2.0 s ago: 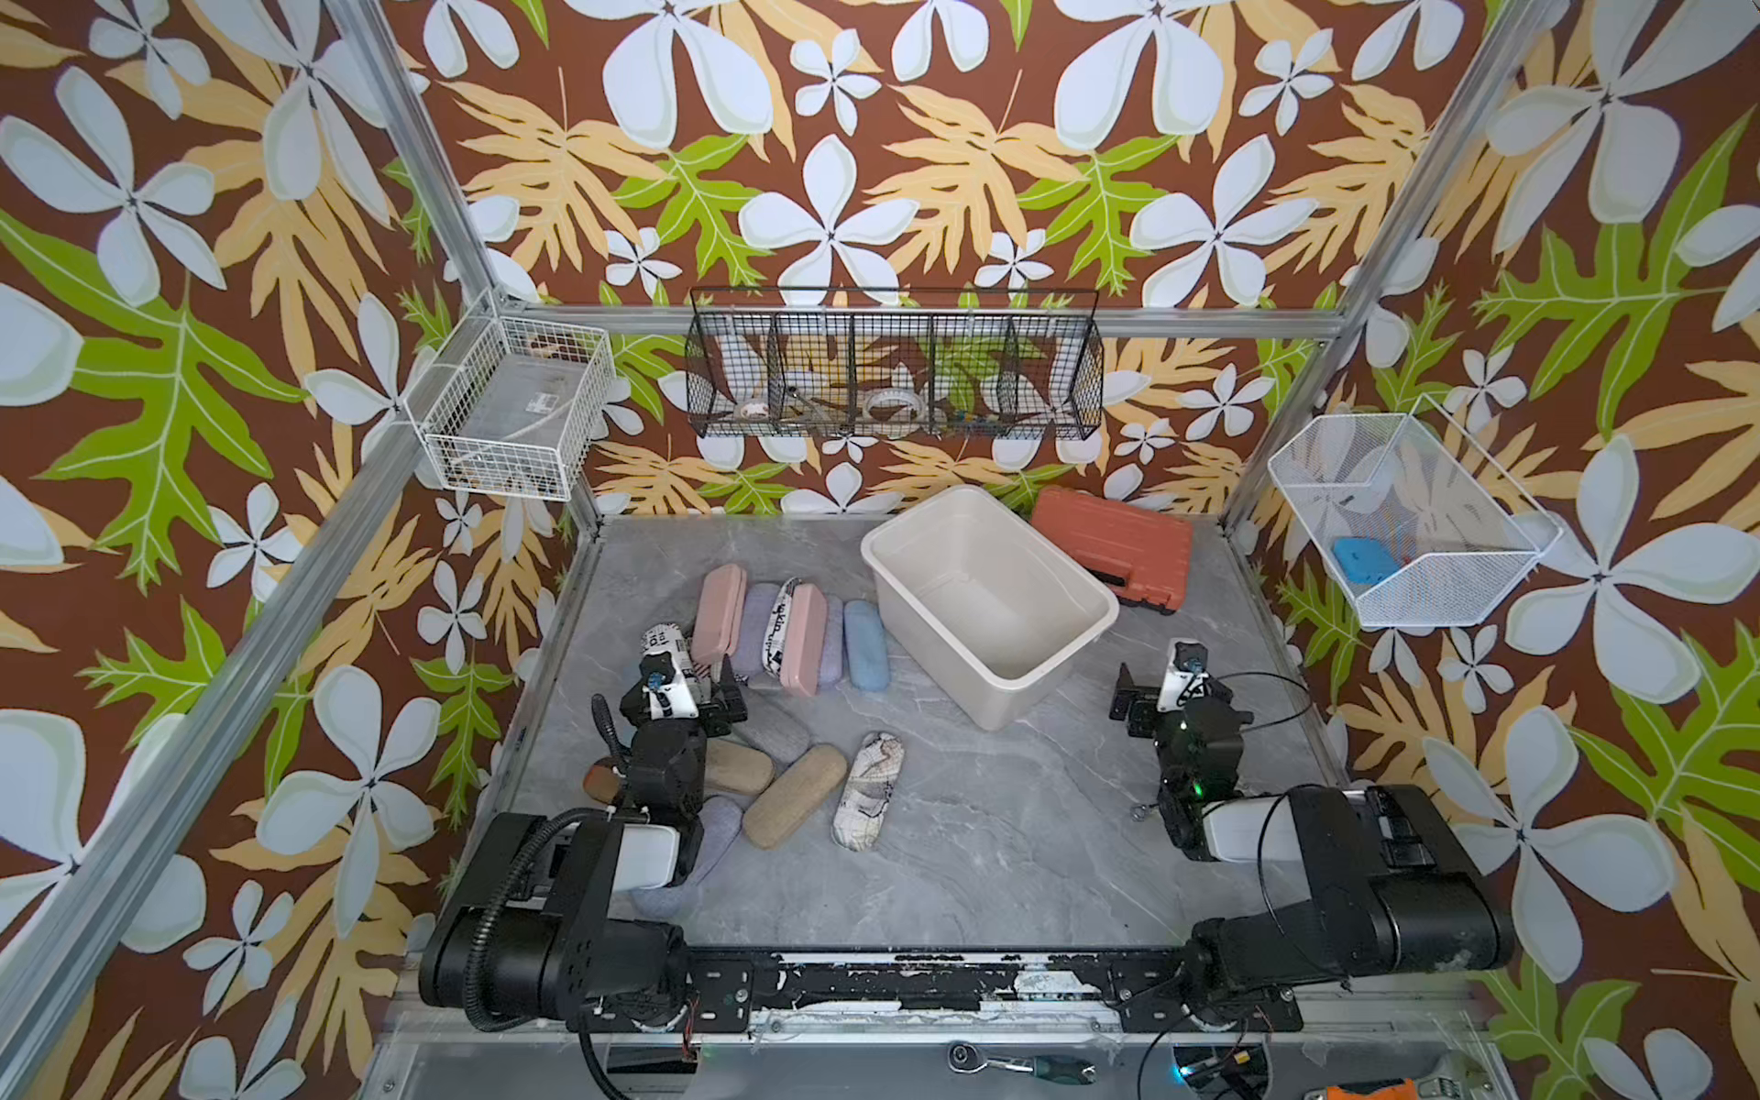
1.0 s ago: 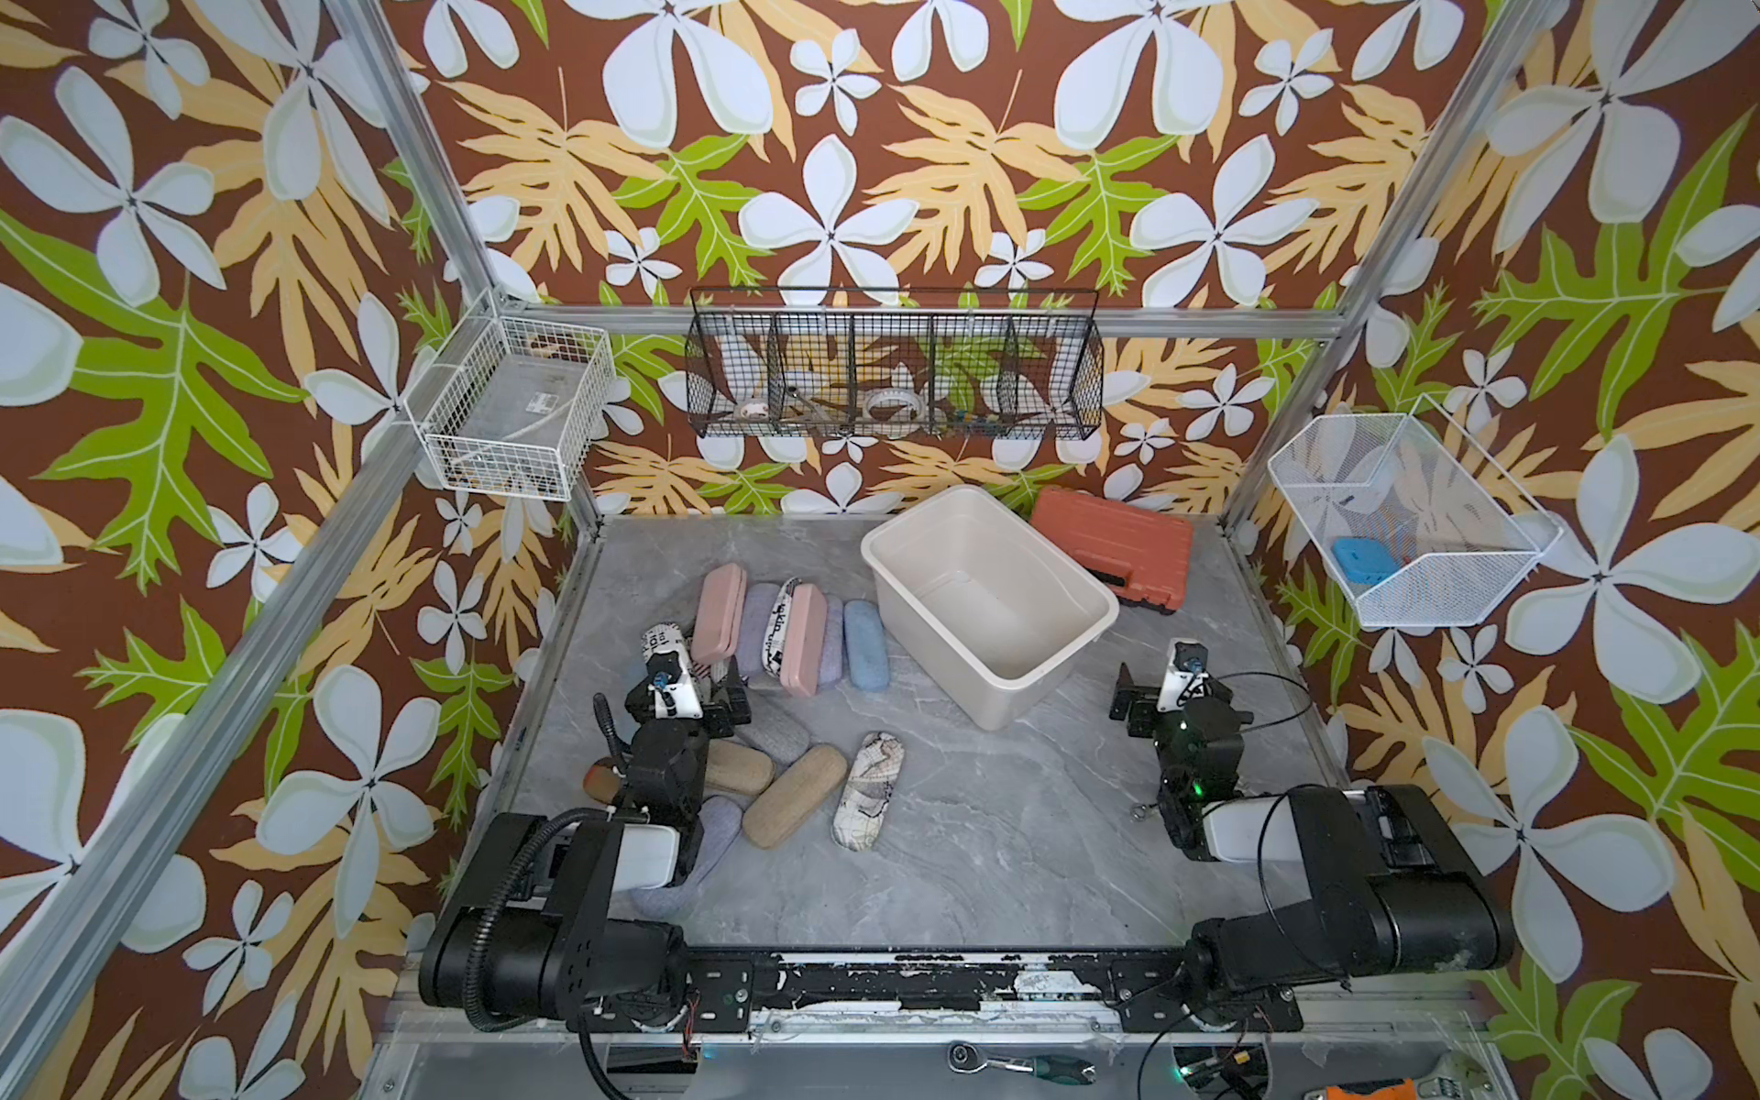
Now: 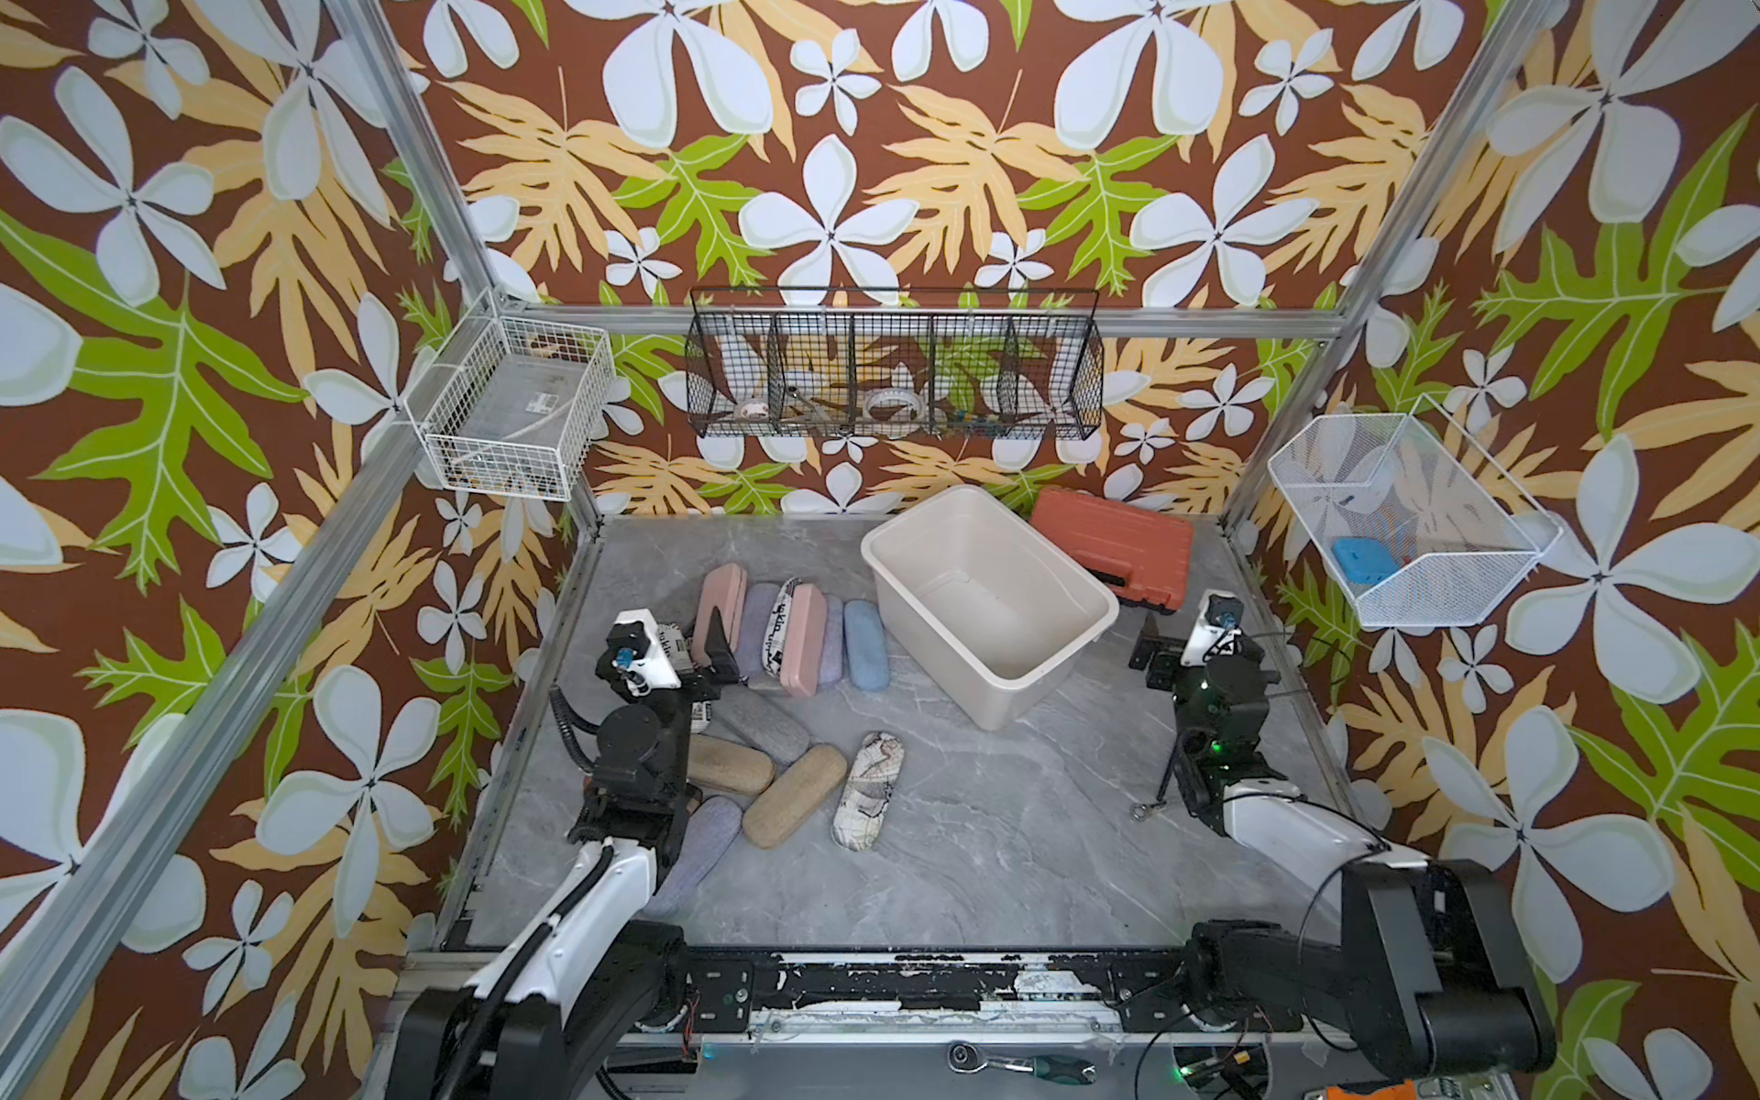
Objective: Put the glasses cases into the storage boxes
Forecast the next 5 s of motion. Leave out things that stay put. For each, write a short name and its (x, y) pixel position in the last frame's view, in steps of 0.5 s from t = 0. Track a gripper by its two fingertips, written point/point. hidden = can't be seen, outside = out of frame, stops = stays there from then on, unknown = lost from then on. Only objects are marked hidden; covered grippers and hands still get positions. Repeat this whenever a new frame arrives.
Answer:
cream plastic storage box: (987, 602) (987, 602) (987, 602) (989, 602) (1020, 625) (1055, 672) stops
robot's left gripper: (634, 618)/(712, 608) (679, 556)/(730, 542) (727, 565)/(757, 537) (765, 592)/(790, 563) (767, 590)/(793, 563) (766, 590)/(796, 565) (771, 594)/(809, 574) (805, 657)/(859, 657) (870, 789)/(925, 802) (843, 810)/(902, 818) (830, 815)/(891, 825)
robot's right gripper: (1151, 614)/(1227, 626) (1174, 571)/(1224, 601) (987, 589)/(1018, 584) (931, 630)/(955, 617) (950, 652)/(955, 649) (974, 697)/(1000, 694) (971, 666)/(1012, 662) (995, 680)/(1036, 670) (1007, 678)/(1064, 665) stops

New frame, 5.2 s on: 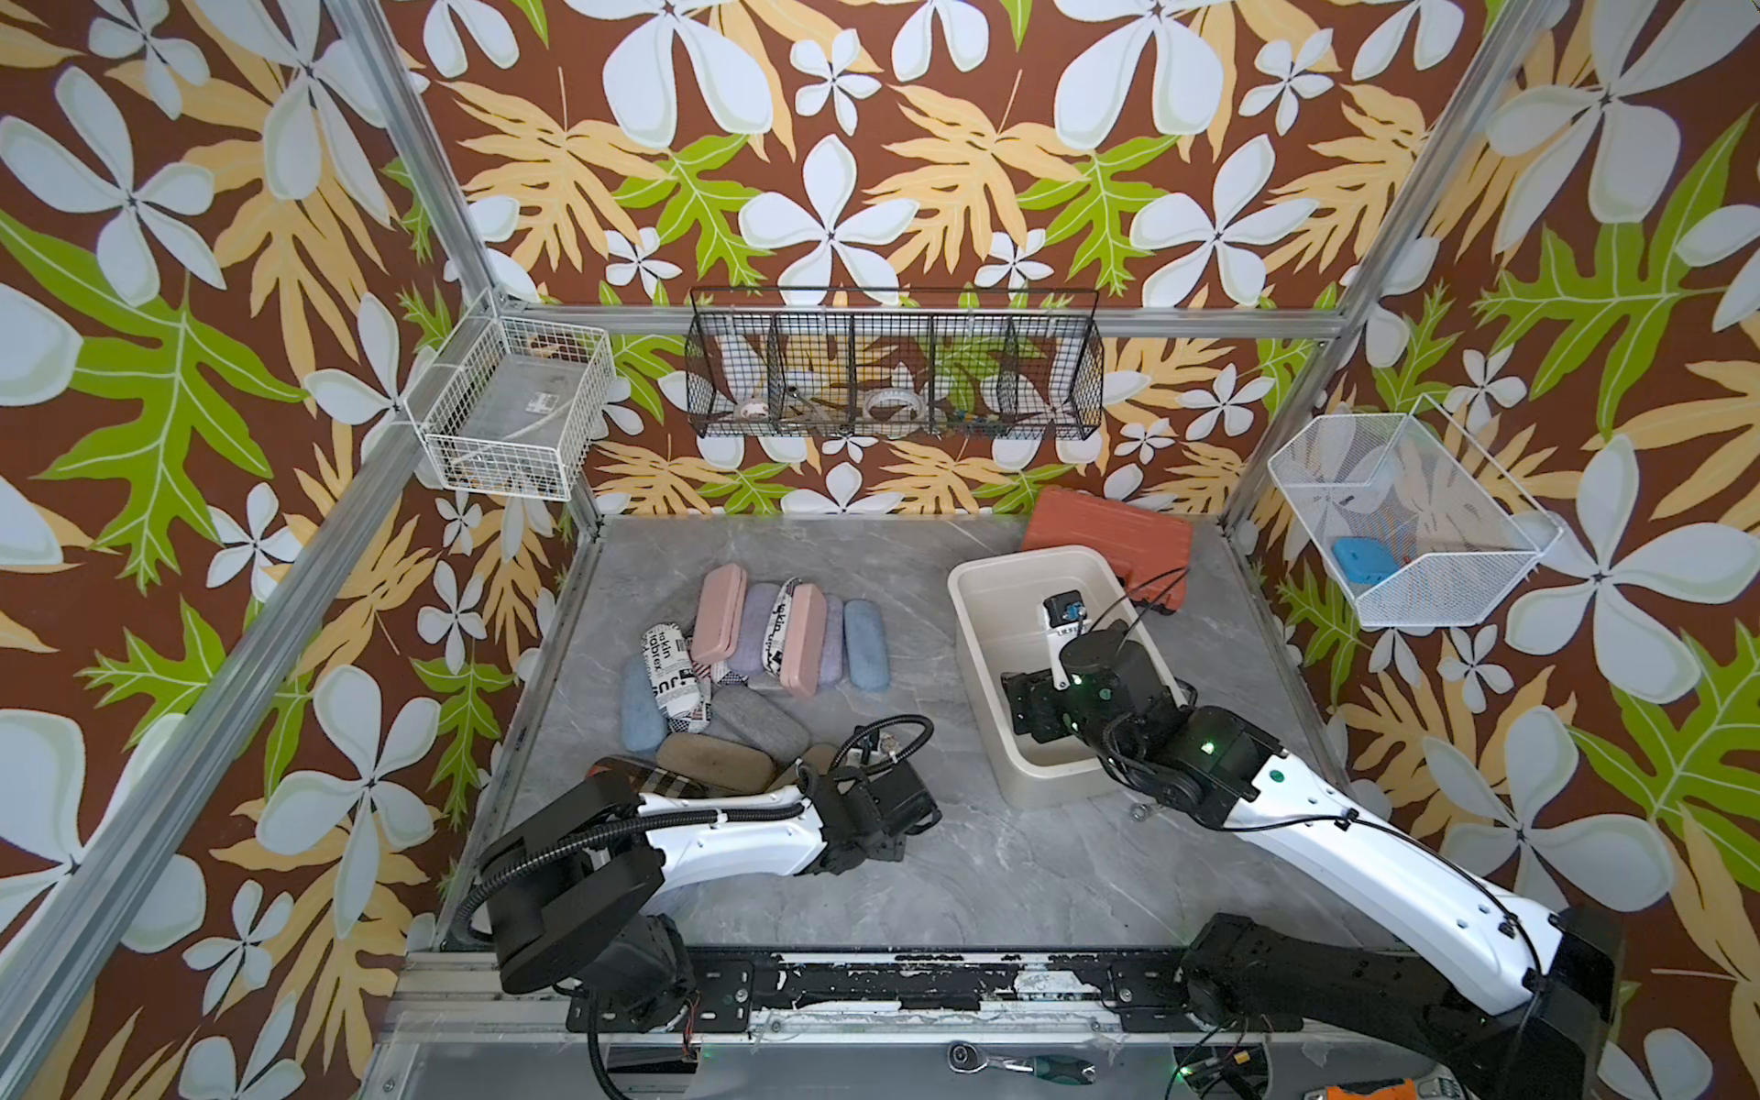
map-print glasses case: hidden hidden (875, 712) (893, 685) (907, 672) (927, 648) (982, 612) (1026, 613) (1014, 641) (1008, 658) (1014, 667)
robot's left gripper: (833, 814)/(891, 823) (851, 797)/(896, 802) (862, 752)/(903, 756) (883, 718)/(922, 727) (901, 712)/(940, 721) (837, 704)/(899, 714) (754, 719)/(814, 700) (753, 732)/(819, 710) (765, 734)/(832, 714) (763, 744)/(829, 724) (765, 745)/(834, 729)
robot's right gripper: (1004, 679)/(1063, 663) (1012, 676)/(1068, 662) (1016, 656)/(1069, 649) (931, 643)/(966, 630) (902, 662)/(916, 656) (918, 625)/(934, 618) (977, 578)/(998, 572) (1039, 569)/(1063, 566) (1010, 620)/(1031, 615) (975, 647)/(999, 641) (973, 632)/(1005, 624)

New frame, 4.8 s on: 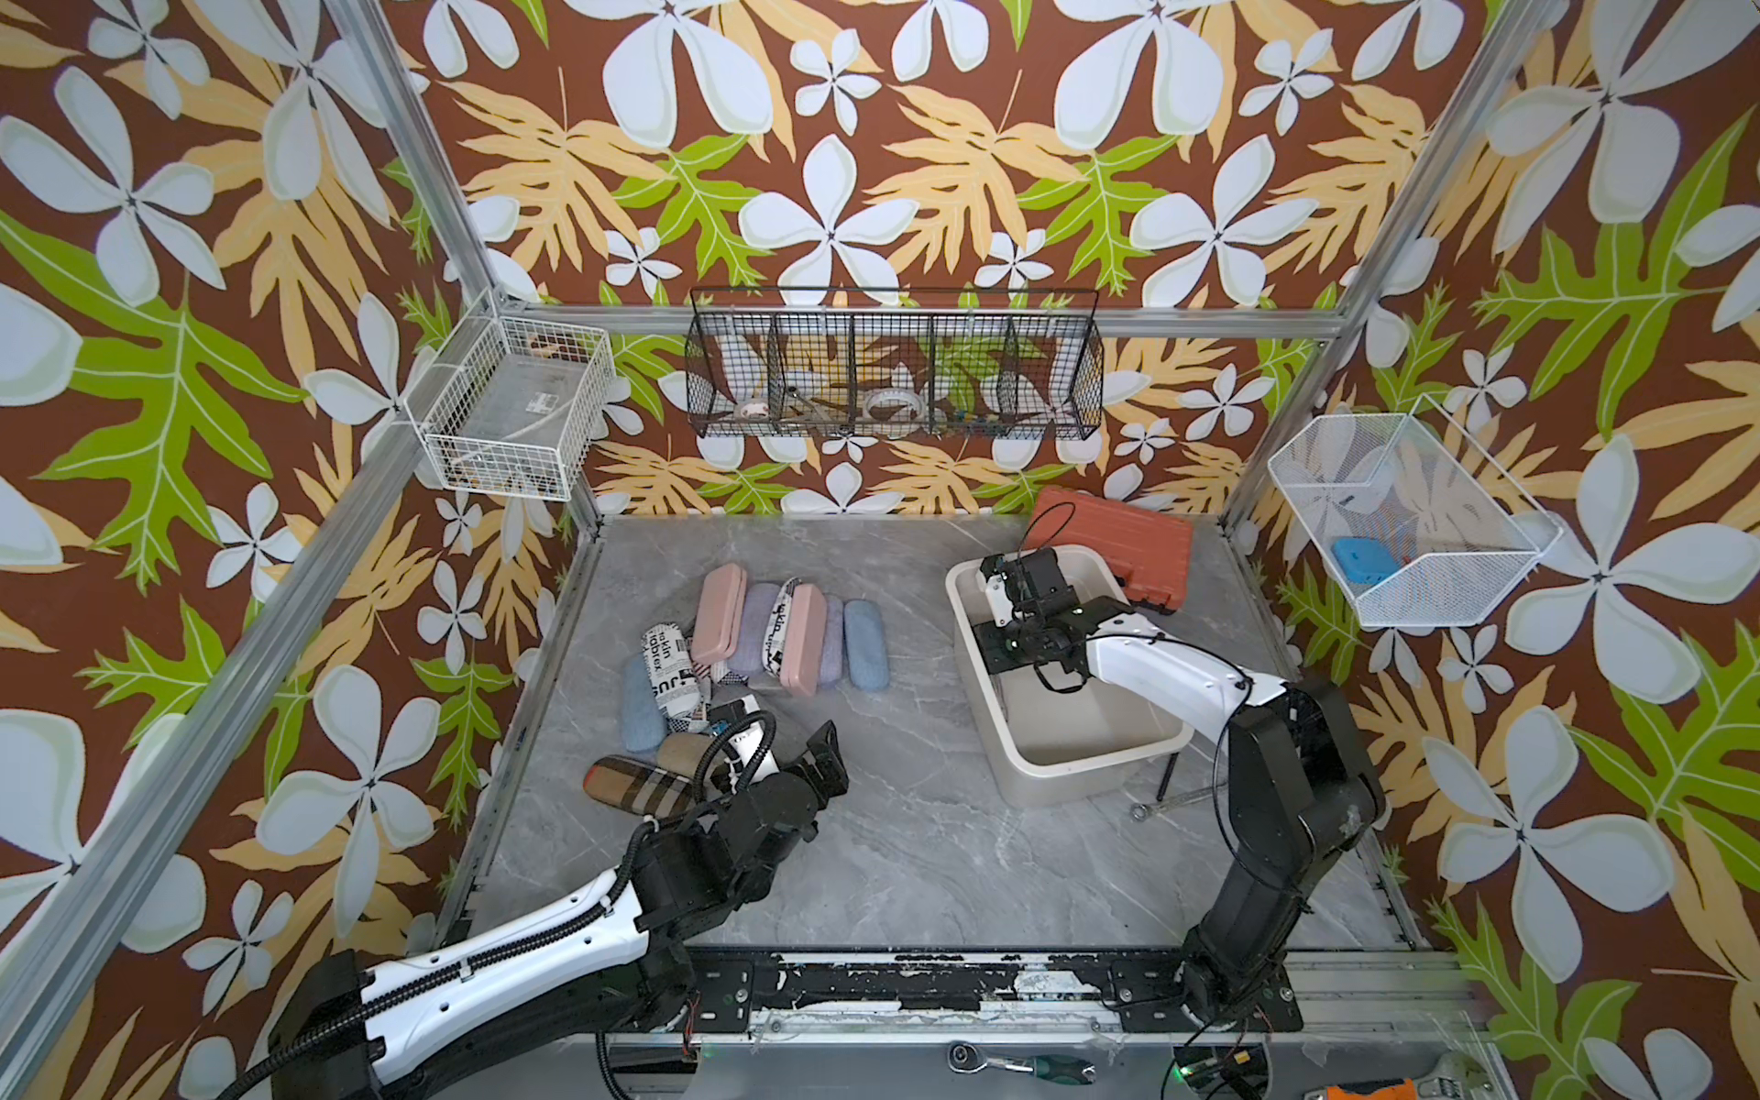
tan fabric glasses case: hidden (795, 795) hidden (795, 795) (795, 795) hidden hidden hidden hidden (849, 734) (875, 698)
robot's left gripper: (764, 745)/(831, 726) (771, 751)/(844, 743) (777, 781)/(849, 780) (772, 798)/(843, 796) (773, 796)/(844, 794) (773, 783)/(842, 784) (796, 793)/(863, 796) (796, 819)/(860, 828) (804, 811)/(846, 815) (828, 758)/(869, 761) (873, 721)/(911, 732)
robot's right gripper: (970, 650)/(1002, 641) (992, 621)/(1029, 614) (986, 681)/(1025, 669) (939, 719)/(969, 709) (941, 683)/(973, 672) (964, 690)/(1006, 675) (971, 686)/(1016, 669) (974, 688)/(1020, 670) (975, 686)/(1015, 671) (968, 672)/(1006, 658) (904, 667)/(935, 651)

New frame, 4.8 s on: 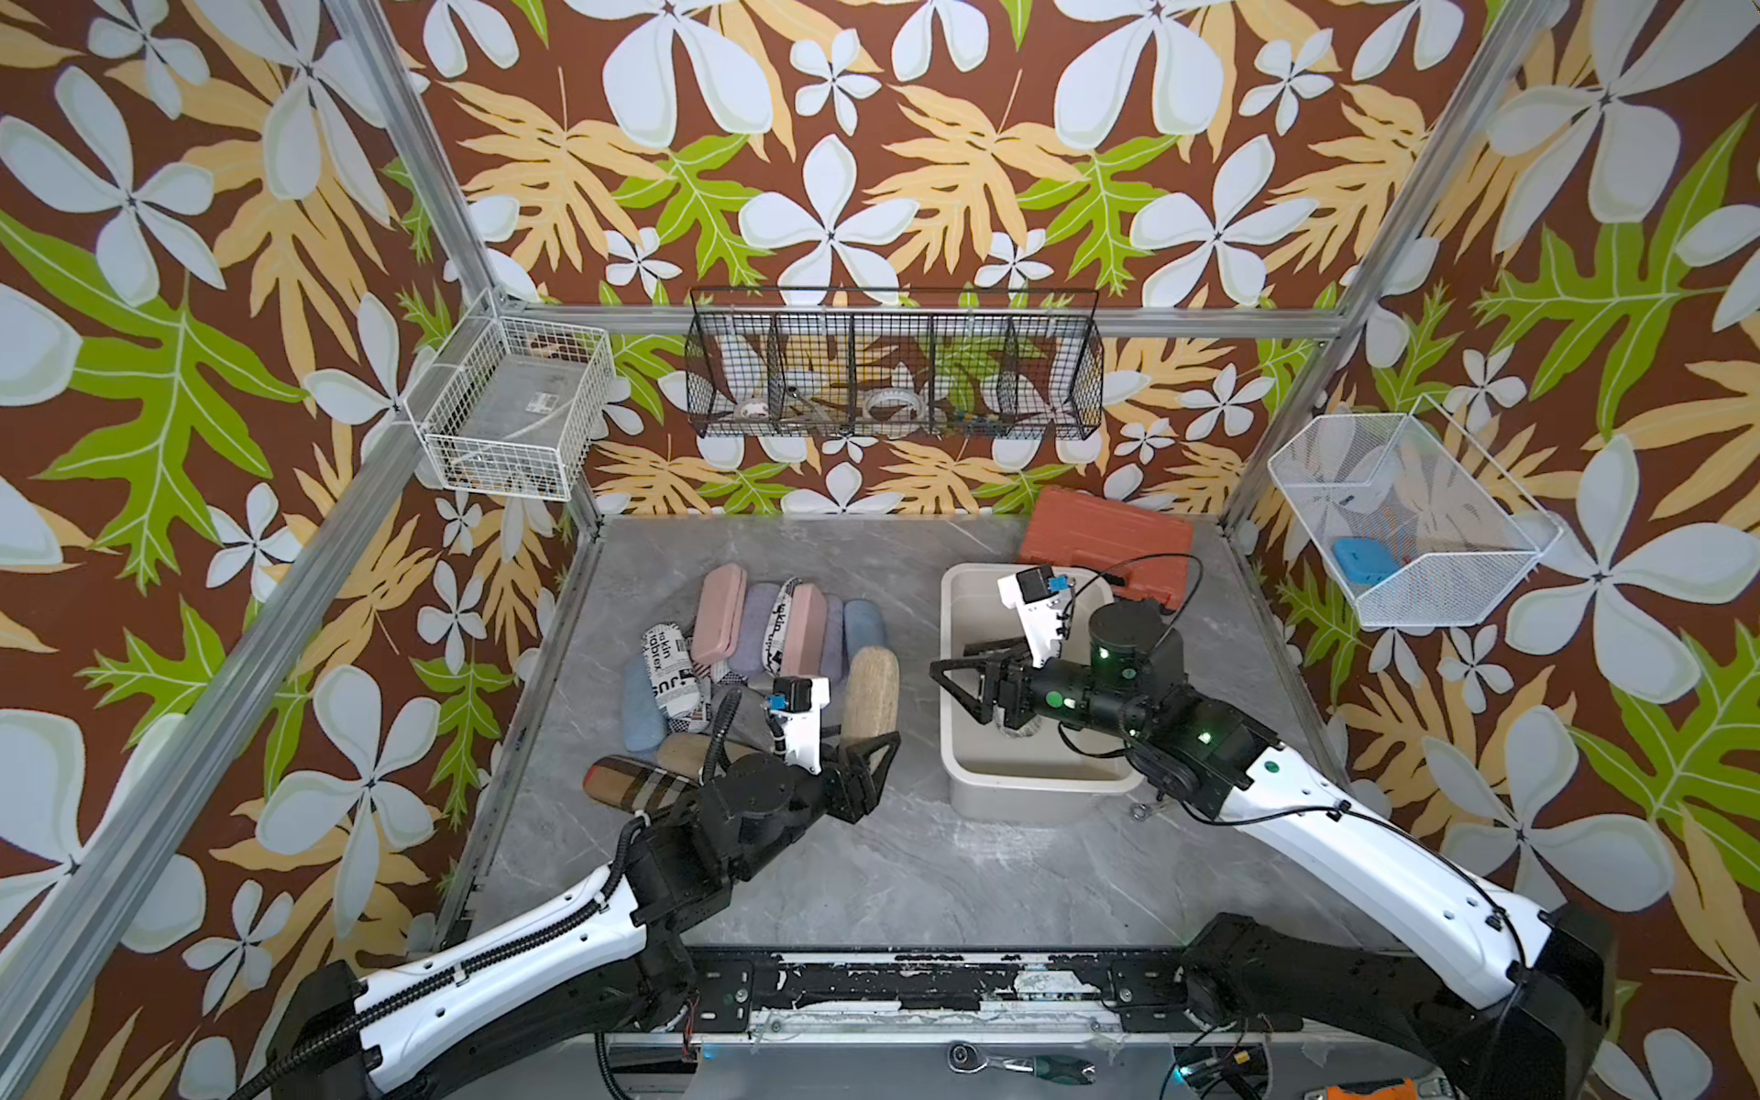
tan fabric glasses case: (869, 704) (883, 690) (883, 679) (932, 622) (994, 641) (995, 686) (975, 701) stops
robot's left gripper: (859, 727)/(897, 737) (873, 714)/(911, 724) (845, 706)/(909, 718) (769, 714)/(831, 698) (767, 739)/(833, 722) (758, 750)/(822, 729) (751, 756)/(816, 733) (732, 736)/(794, 710) (773, 682)/(835, 666) (778, 669)/(829, 659) (782, 666)/(829, 658)
robot's right gripper: (931, 670)/(963, 654) (878, 673)/(902, 661) (882, 659)/(895, 653) (904, 579)/(920, 573) (1034, 598)/(1056, 596) (993, 644)/(1015, 642) (986, 629)/(1019, 627) (1016, 644)/(1053, 641) (1023, 659)/(1065, 655) stops

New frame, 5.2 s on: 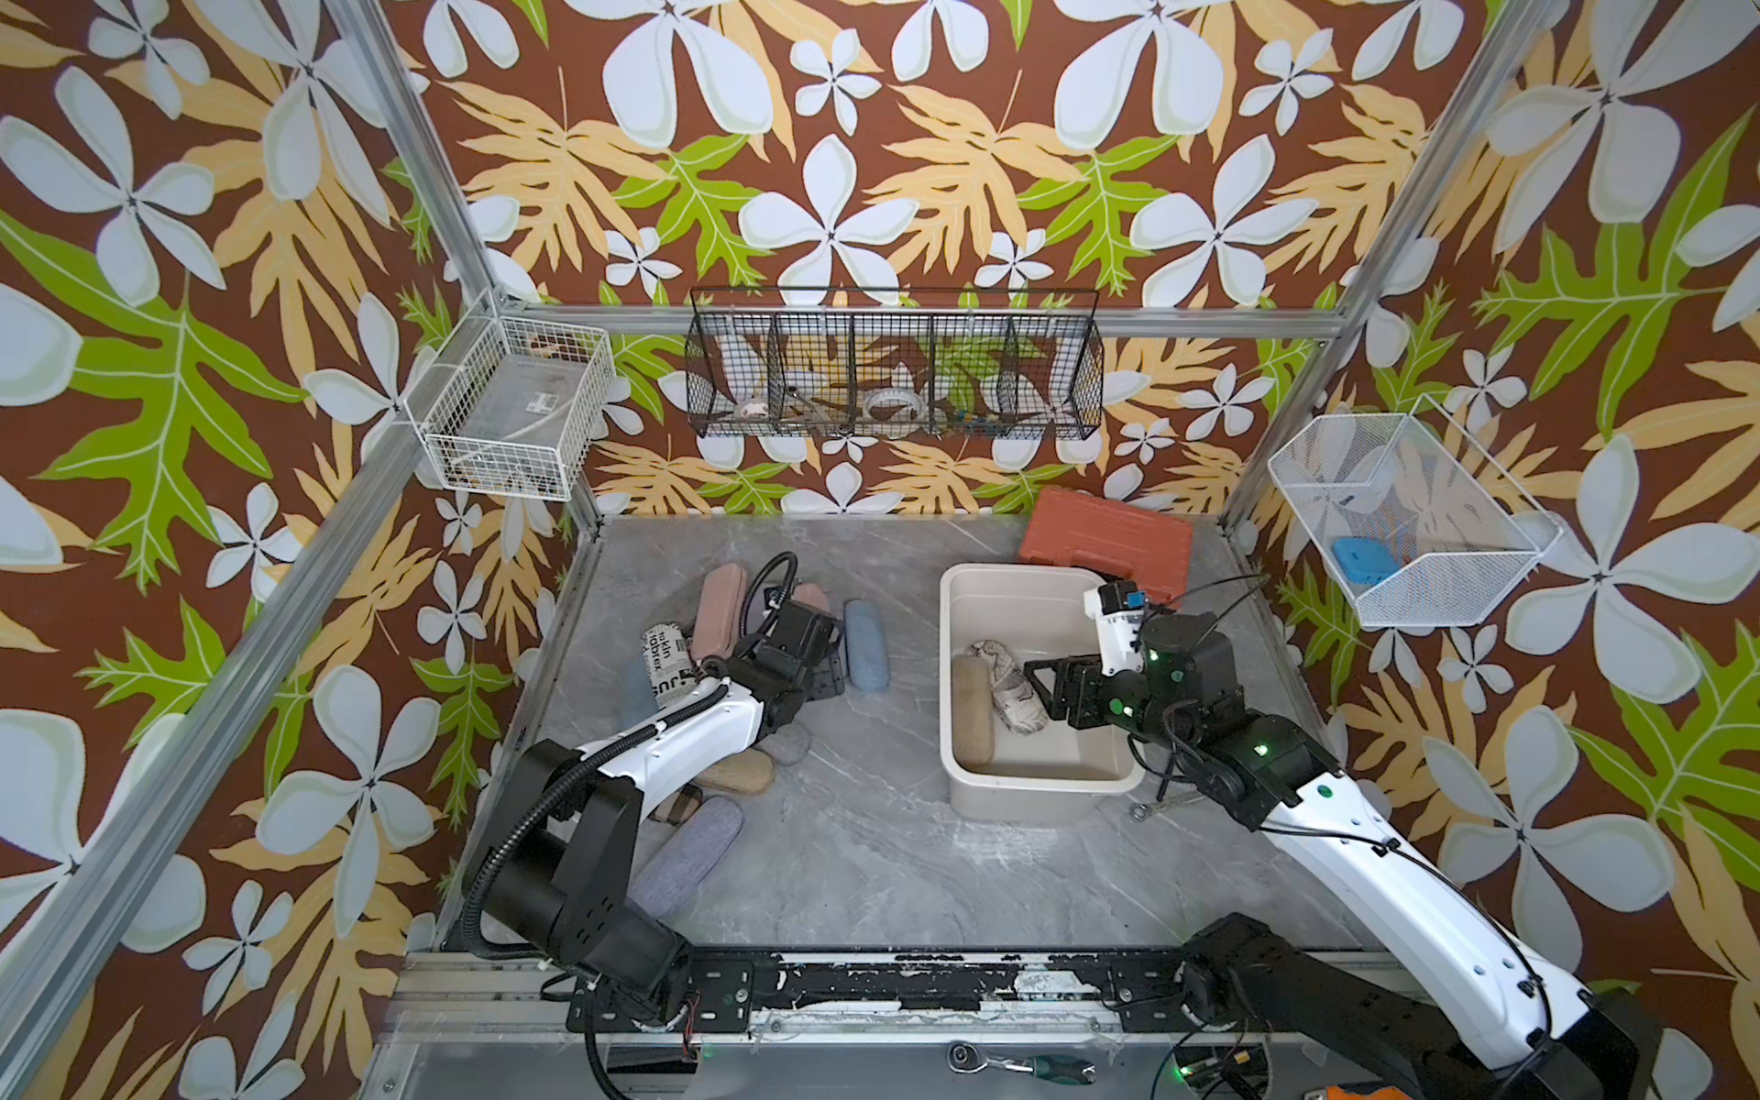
pink glasses case: (803, 638) (806, 638) hidden (800, 621) (839, 633) (868, 635) (876, 628) (875, 617) (973, 611) (1044, 665) (1051, 681)
robot's left gripper: (775, 673)/(828, 663) (785, 671)/(832, 664) (798, 665)/(823, 661) (801, 650)/(822, 647) (829, 670)/(849, 672) (864, 667)/(883, 671) (869, 667)/(887, 672) (836, 662)/(894, 676) (740, 675)/(798, 671) (738, 690)/(798, 676) (736, 693)/(795, 676)
robot's right gripper: (1025, 669)/(1065, 664) (1026, 670)/(1066, 665) (1030, 671)/(1068, 667) (1032, 661)/(1071, 657) (992, 620)/(1035, 619) (889, 603)/(935, 594) (842, 607)/(888, 599) (839, 604)/(874, 600) (930, 547)/(972, 541) (1025, 645)/(1067, 640) (1017, 651)/(1064, 648)

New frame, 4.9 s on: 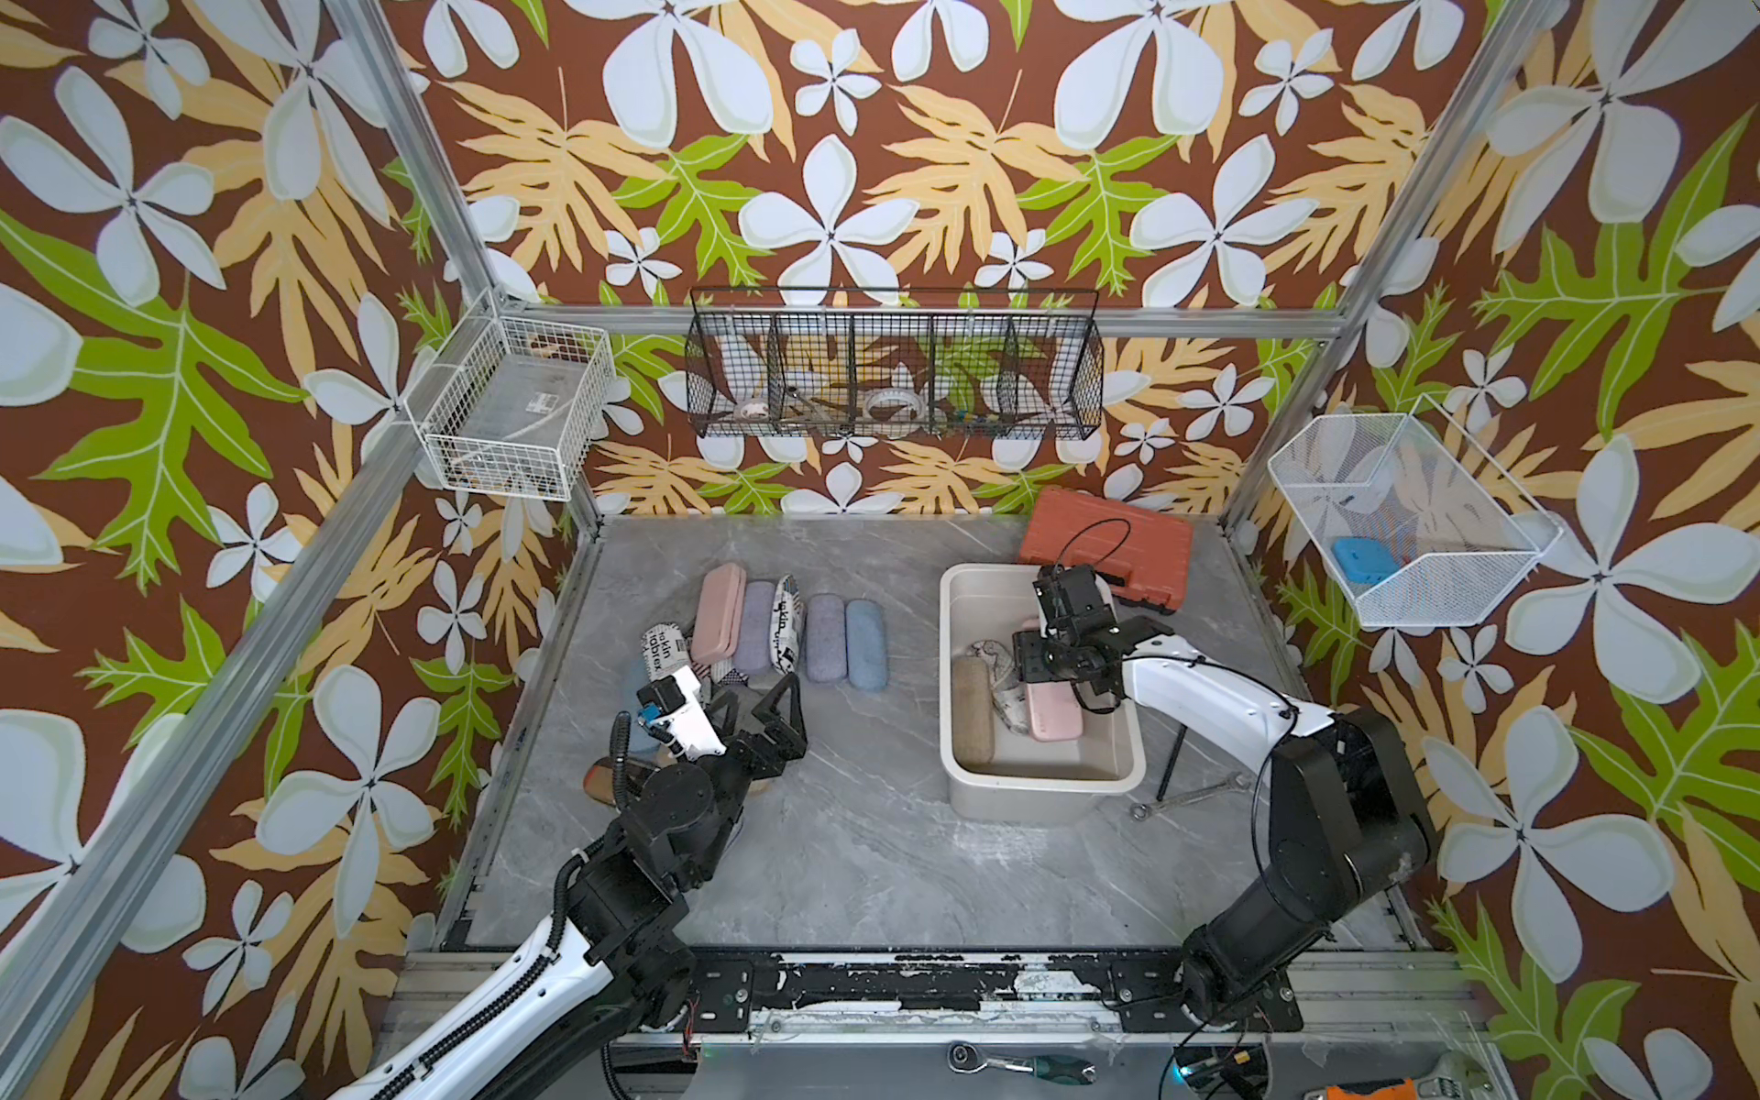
newspaper-print glasses case with flag: (784, 624) (784, 624) (784, 624) hidden hidden hidden hidden (817, 638) (845, 642) (880, 646) (879, 643)
robot's left gripper: (736, 694)/(796, 677) (740, 686)/(801, 668) (739, 670)/(801, 650) (744, 640)/(799, 623) (762, 621)/(811, 614) (768, 642)/(801, 640) (770, 640)/(793, 638) (795, 665)/(818, 660) (865, 684)/(885, 688) (872, 682)/(892, 686) (855, 681)/(899, 690)
robot's right gripper: (1019, 656)/(1063, 652) (1016, 627)/(1069, 624) (993, 620)/(1047, 606) (1010, 653)/(1055, 637) (1007, 676)/(1064, 657) (1011, 677)/(1060, 661) (1015, 674)/(1062, 659) (1000, 667)/(1055, 653) (931, 624)/(985, 613) (865, 623)/(912, 615) (858, 628)/(892, 623)

